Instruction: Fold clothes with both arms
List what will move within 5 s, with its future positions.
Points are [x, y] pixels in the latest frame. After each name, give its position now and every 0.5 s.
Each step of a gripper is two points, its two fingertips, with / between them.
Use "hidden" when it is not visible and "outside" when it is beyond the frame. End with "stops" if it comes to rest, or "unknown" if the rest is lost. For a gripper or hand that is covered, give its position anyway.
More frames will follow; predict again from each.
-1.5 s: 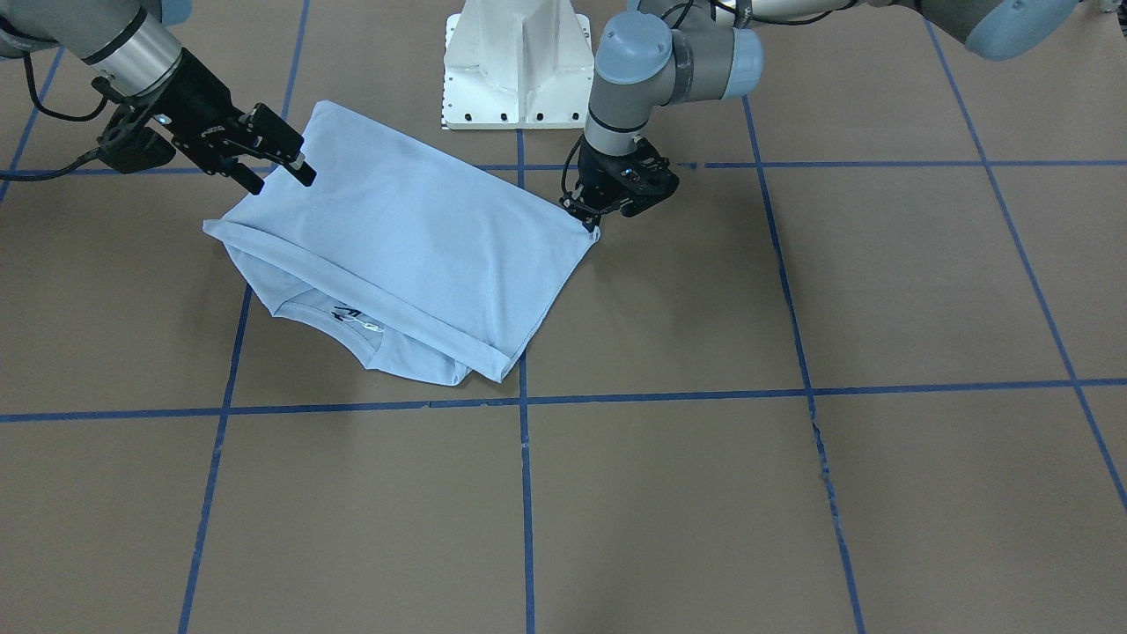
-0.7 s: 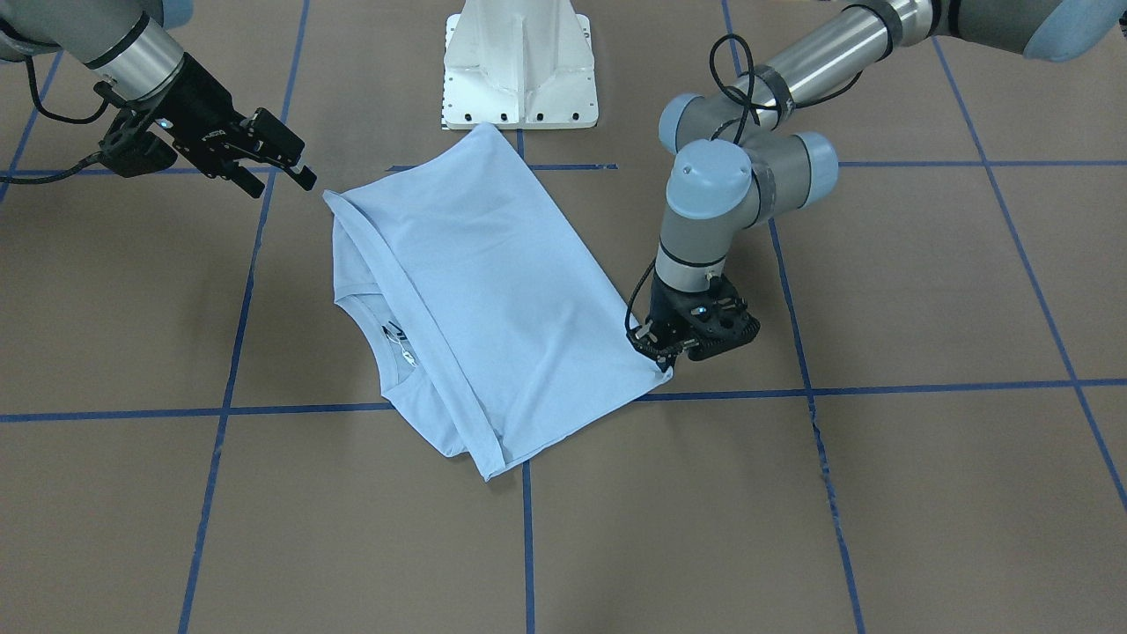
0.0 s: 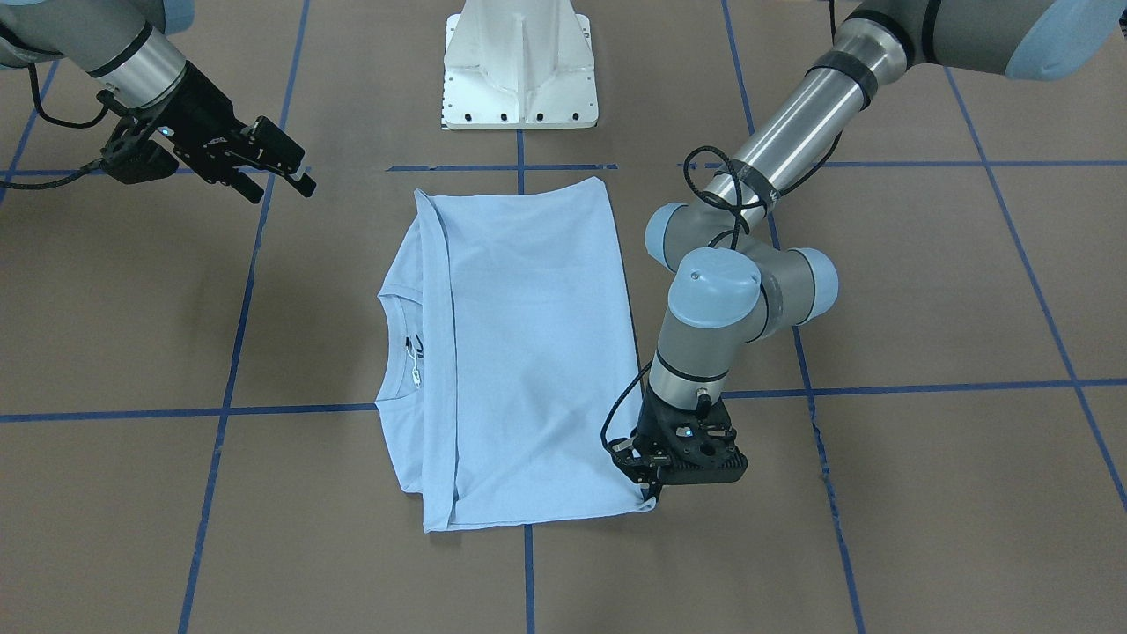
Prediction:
robot's left gripper: [650, 496]/[649, 496] [656, 517]/[642, 517] [696, 522]/[633, 519] [728, 481]/[658, 474] [760, 431]/[691, 421] [772, 419]/[703, 410] stops
robot's right gripper: [312, 194]/[263, 201] [318, 203]/[269, 209] [333, 216]/[281, 225] [382, 228]/[322, 240] [454, 216]/[395, 233] [471, 207]/[420, 228] [463, 211]/[427, 227] [455, 213]/[426, 226] [450, 213]/[428, 223] [444, 215]/[435, 219] [440, 216]/[440, 217]

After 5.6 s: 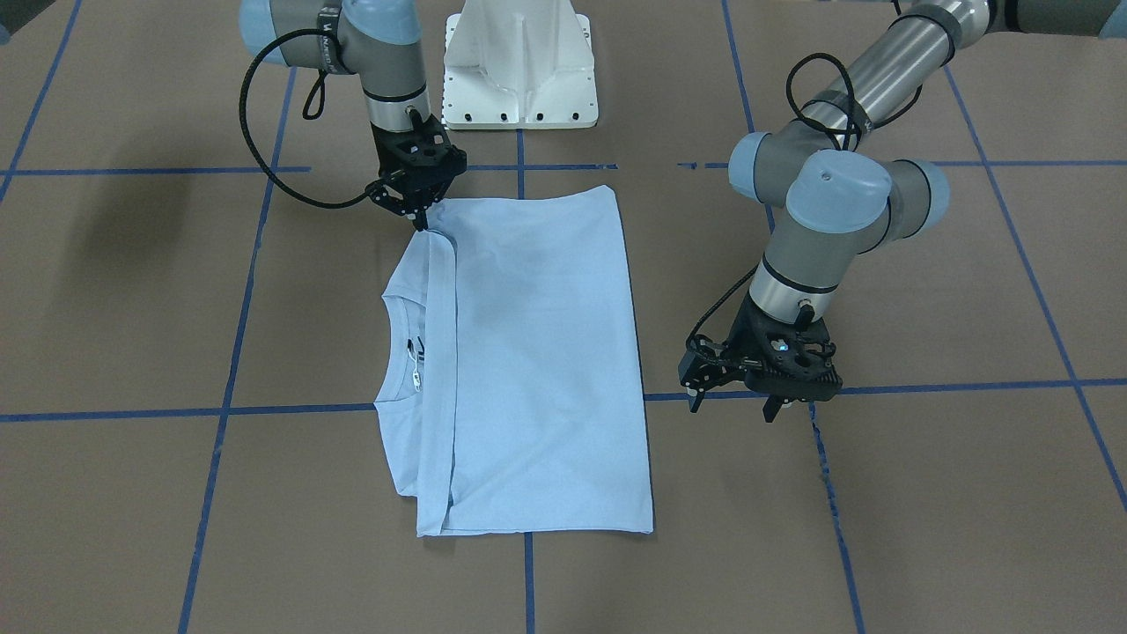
light blue shirt: [518, 365] [507, 358] [497, 352] stops
robot's left gripper: [764, 419]/[695, 410] [765, 421]/[697, 411] [760, 422]/[691, 412] [747, 413]/[679, 403] [694, 316]/[638, 318] [627, 210]/[580, 225] [611, 183]/[567, 202] [601, 178]/[562, 194] [589, 183]/[565, 193] stops
robot's right gripper: [412, 230]/[412, 230] [378, 196]/[375, 196] [382, 218]/[340, 224] [404, 227]/[338, 238] [419, 197]/[355, 207] [425, 194]/[361, 201] [425, 195]/[361, 202] stops

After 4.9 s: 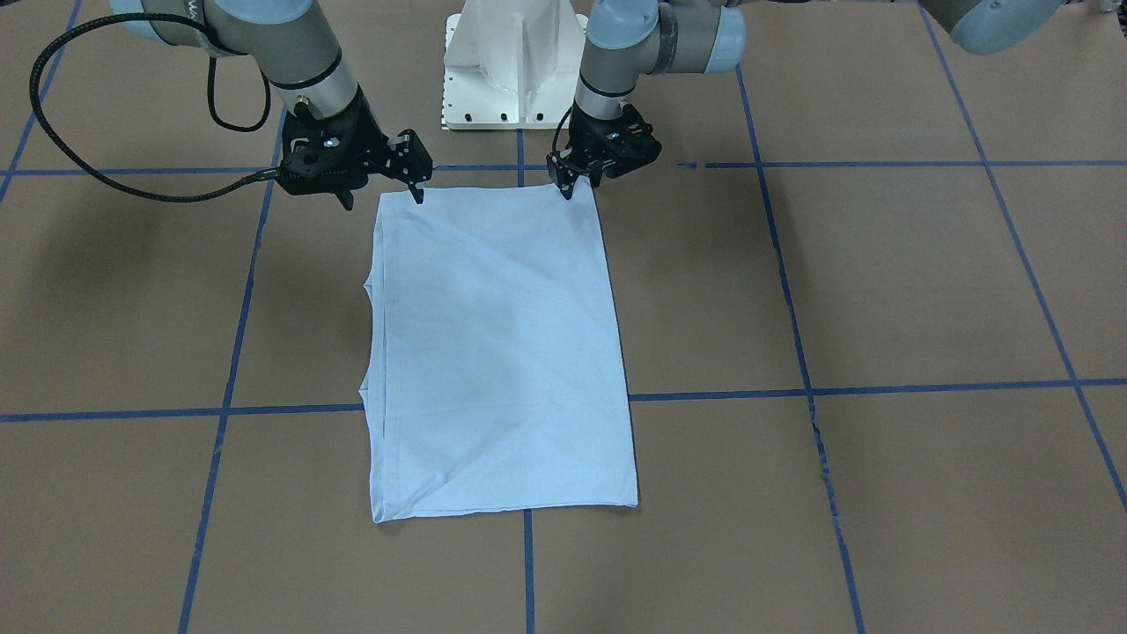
robot's left gripper: [592, 187]/[566, 198] [583, 190]/[569, 196] [575, 188]/[573, 188] [571, 180]/[569, 180] stops
robot's right gripper: [419, 201]/[354, 207] [417, 202]/[352, 208] [416, 202]/[352, 207] [436, 192]/[379, 183] [445, 191]/[395, 174] [437, 203]/[389, 183] [433, 206]/[386, 185] [432, 205]/[390, 187] [424, 204]/[399, 193] [418, 201]/[406, 196] [431, 204]/[388, 186]

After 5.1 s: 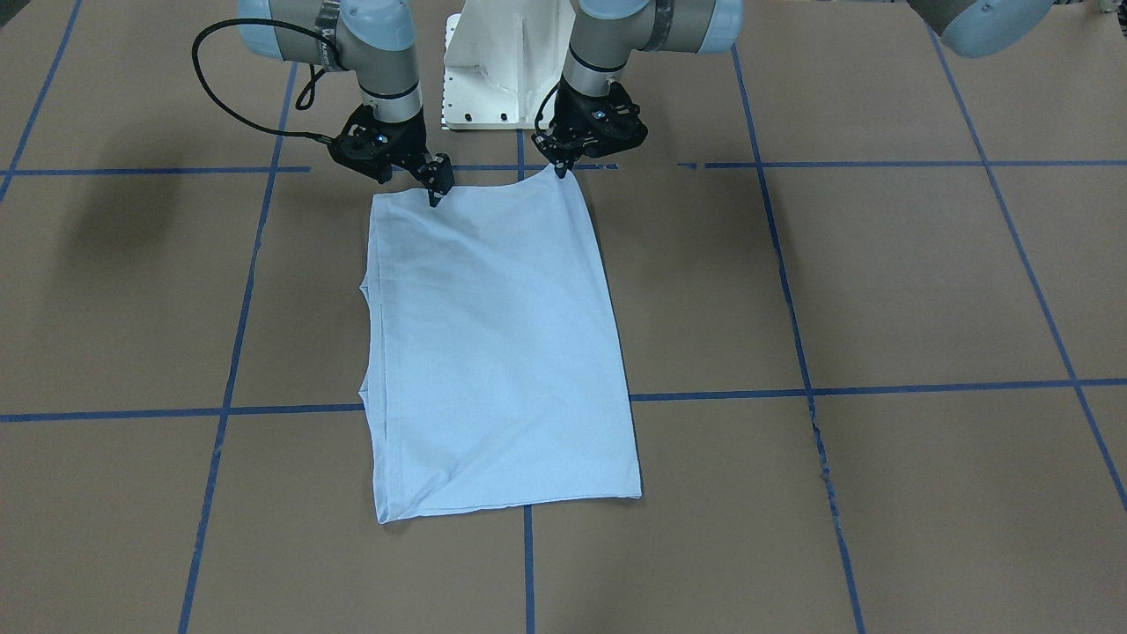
light blue shirt: [497, 349] [497, 349] [496, 349] [496, 348] [495, 346] [494, 342] [493, 337] [496, 318] [499, 292] stops
robot's left gripper: [562, 177]/[560, 178] [562, 176]/[560, 177] [562, 177]/[560, 177] [562, 178]/[560, 178] [563, 179]/[561, 179] [563, 179]/[561, 179] [565, 176]/[563, 177] [581, 143]/[578, 144] [582, 97]/[579, 97] [578, 105]/[575, 106] [585, 187]/[582, 187]
robot's right gripper: [431, 205]/[386, 185] [430, 206]/[383, 185] [428, 208]/[381, 187] [424, 208]/[388, 192] [421, 205]/[394, 193] [412, 200]/[410, 199] [419, 191]/[417, 190] [433, 164]/[430, 163] [451, 97]/[448, 96] [441, 133]/[438, 132] [429, 204]/[426, 203]

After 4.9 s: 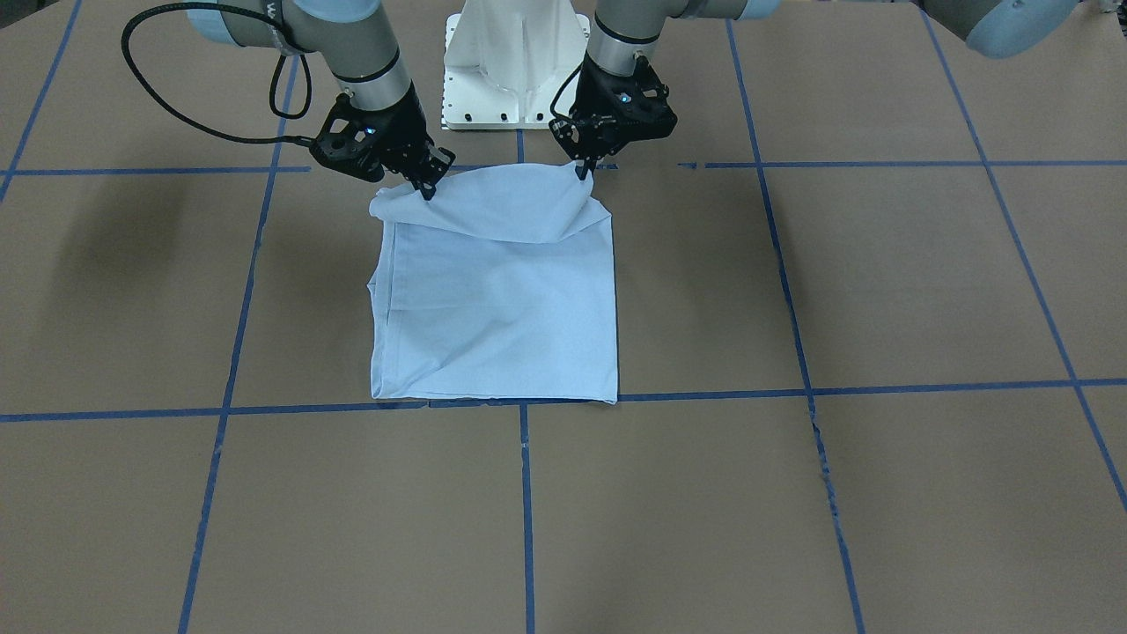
light blue shirt: [495, 289] [494, 299] [493, 310] [490, 318] [486, 327] stops
robot's left gripper: [583, 173]/[581, 174] [588, 237]/[586, 237] [585, 275]/[583, 275] [618, 379]/[603, 381] [657, 397]/[596, 405] [674, 378]/[613, 383] [682, 362]/[620, 365] [678, 360]/[615, 362] [673, 358]/[610, 359] [727, 353]/[661, 350] [950, 373]/[870, 364]
robot's right gripper: [429, 194]/[426, 193] [430, 245]/[427, 244] [426, 289]/[424, 288] [406, 401]/[387, 392] [400, 434]/[341, 408] [419, 398]/[359, 379] [425, 375]/[365, 359] [401, 380]/[336, 368] [367, 400]/[299, 391] [269, 439]/[188, 434] [31, 425]/outside

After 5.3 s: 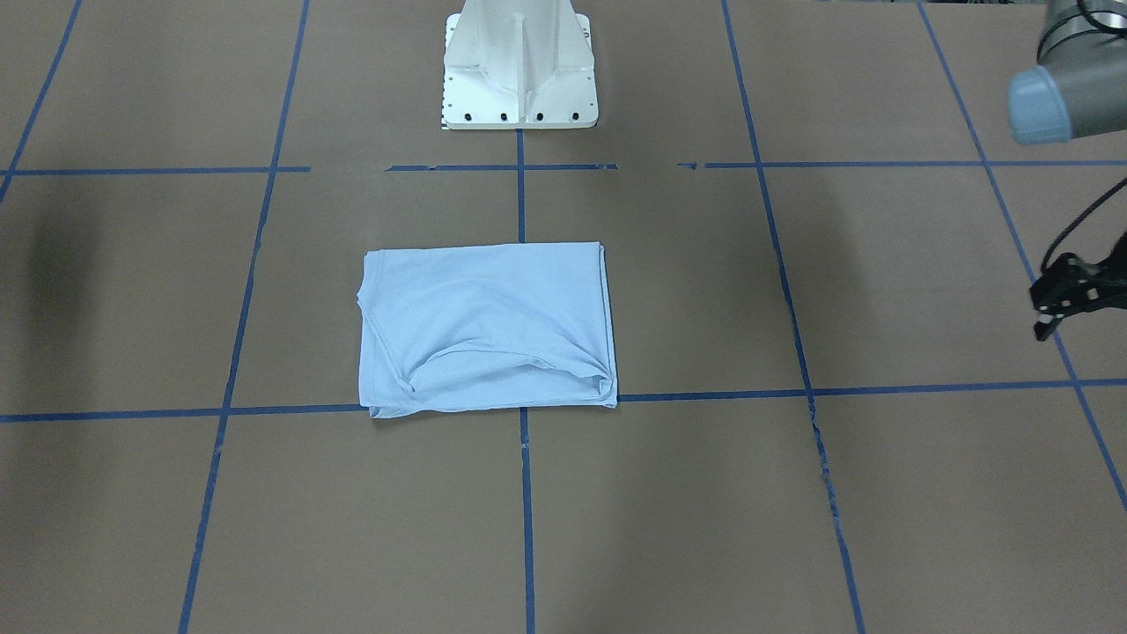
robot's left gripper: [1116, 359]/[1026, 343] outside outside outside outside outside stops

